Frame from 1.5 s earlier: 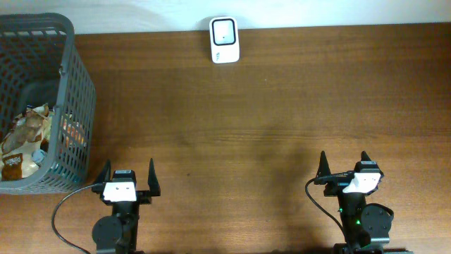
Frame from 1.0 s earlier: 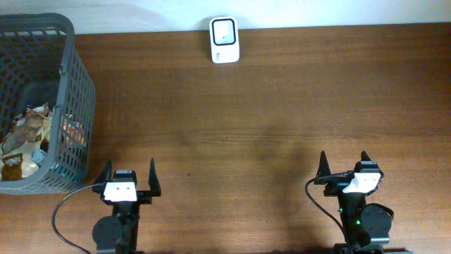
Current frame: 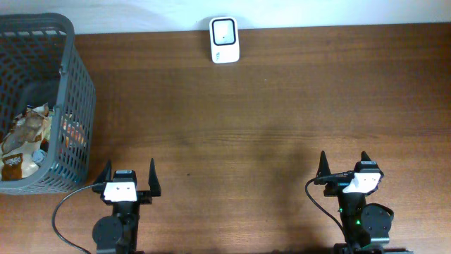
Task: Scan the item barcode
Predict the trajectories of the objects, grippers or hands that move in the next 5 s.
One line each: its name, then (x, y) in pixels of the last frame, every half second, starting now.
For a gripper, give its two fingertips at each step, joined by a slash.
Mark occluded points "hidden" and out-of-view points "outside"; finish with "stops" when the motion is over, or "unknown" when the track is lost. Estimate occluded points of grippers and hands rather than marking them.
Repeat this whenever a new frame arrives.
robot's left gripper: (111, 161)/(150, 160) (111, 161)/(150, 160) (111, 161)/(150, 160) (111, 161)/(150, 160) (111, 161)/(150, 160) (111, 161)/(150, 160) (111, 161)/(150, 160) (114, 145)/(162, 164) (4, 97)/(55, 69) outside/(3, 123) (24, 174)/(50, 142)

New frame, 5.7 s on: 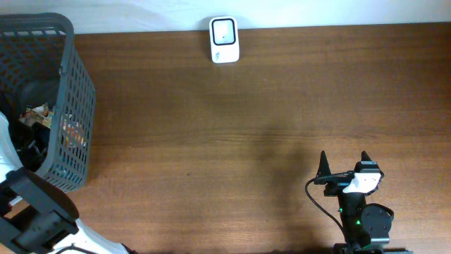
teal mouthwash bottle: hidden hidden hidden (155, 53) hidden hidden hidden (271, 112) stops
beige and brown snack pouch: (25, 143) hidden hidden (25, 143) (25, 143) (25, 143) (25, 143) (25, 143) (25, 143) (25, 143) (17, 133)
robot's left gripper: (53, 169)/(64, 154) (46, 159)/(54, 148) outside (176, 81)/(190, 78) (214, 106)/(226, 105) (240, 122)/(252, 123) (237, 110)/(264, 112) (227, 95)/(245, 96) outside (25, 140)/(54, 130) (33, 136)/(33, 136)

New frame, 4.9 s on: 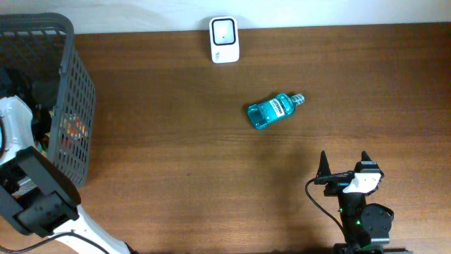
beige and brown snack pouch: (25, 143) (70, 95) (184, 87) (203, 117) stops
yellow packet with blue edges: (31, 142) (31, 142) (31, 142) (31, 142) (31, 142) (31, 142) (28, 124) (26, 111) (29, 137) (30, 143) (30, 143)
red and black packet: (55, 140) (55, 140) (55, 140) (55, 140) (55, 142) (56, 147) (49, 140) (42, 133) hidden hidden hidden
small orange pack: (75, 127) (75, 127) hidden (75, 127) (75, 127) (74, 127) (73, 121) (73, 114) (77, 107) stops
robot's left gripper: (36, 140)/(36, 140) outside (203, 96)/(203, 96) (181, 60)/(214, 62) outside/(15, 113) (45, 157)/(48, 155) (3, 95)/(3, 95) (18, 128)/(18, 128) (18, 125)/(18, 125) (31, 149)/(51, 135) (37, 153)/(44, 149)

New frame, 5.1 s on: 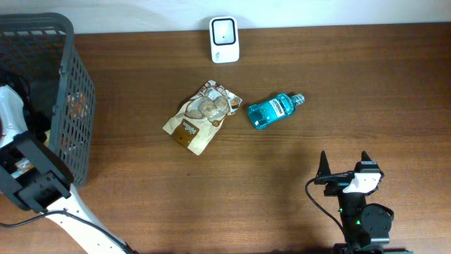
yellow packet with blue edges: (30, 143) (23, 87) (101, 58) (228, 128) (227, 139) (227, 148) stops
robot's left gripper: (40, 150)/(40, 149) (0, 77)/(0, 77) (122, 23)/(122, 23) (236, 130)/(236, 130) (190, 73)/(225, 72) outside/(15, 102) (59, 149)/(72, 124) (61, 138)/(62, 136) (19, 106)/(19, 106) (28, 141)/(39, 121) (44, 151)/(52, 129)

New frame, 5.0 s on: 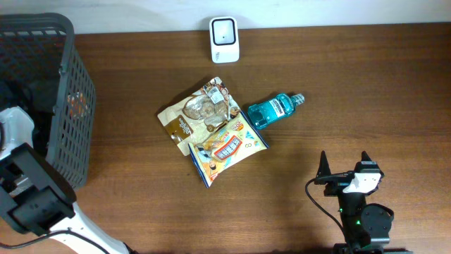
red and black packet: hidden hidden (44, 121) (45, 123) (34, 99) (23, 75) (140, 91) (231, 113) (233, 133) stops
small orange pack: (78, 105) (78, 105) (78, 105) (78, 105) (78, 105) (78, 105) (78, 105) (78, 105) hidden (78, 105) (62, 97)
robot's left gripper: (44, 151)/(52, 129) (44, 143)/(47, 135) (21, 113)/(21, 113) (39, 147)/(51, 127) (52, 142)/(54, 139) (23, 105)/(23, 105) (121, 51)/(121, 51) (225, 126)/(237, 126) (71, 51)/(117, 40) (22, 103)/(41, 86) (63, 105)/(81, 94)

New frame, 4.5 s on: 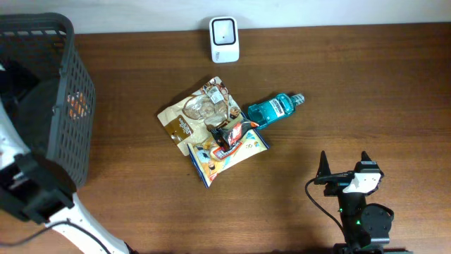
gray plastic basket: (42, 103) (42, 99) (41, 96) (41, 95) (41, 95) (41, 95) (41, 95) (42, 101) (44, 111) stops
small orange pack: (78, 105) (62, 97) (46, 88) (88, 99) (170, 123) (203, 132) stops
robot's left gripper: (22, 103)/(41, 86) (63, 105)/(81, 94) (70, 103)/(71, 103) (87, 46)/(87, 45) (200, 122)/(217, 123) (68, 74)/(109, 59) (1, 154)/(1, 154) outside (43, 180)/(43, 180) (21, 165)/(24, 156) (69, 169)/(109, 146)

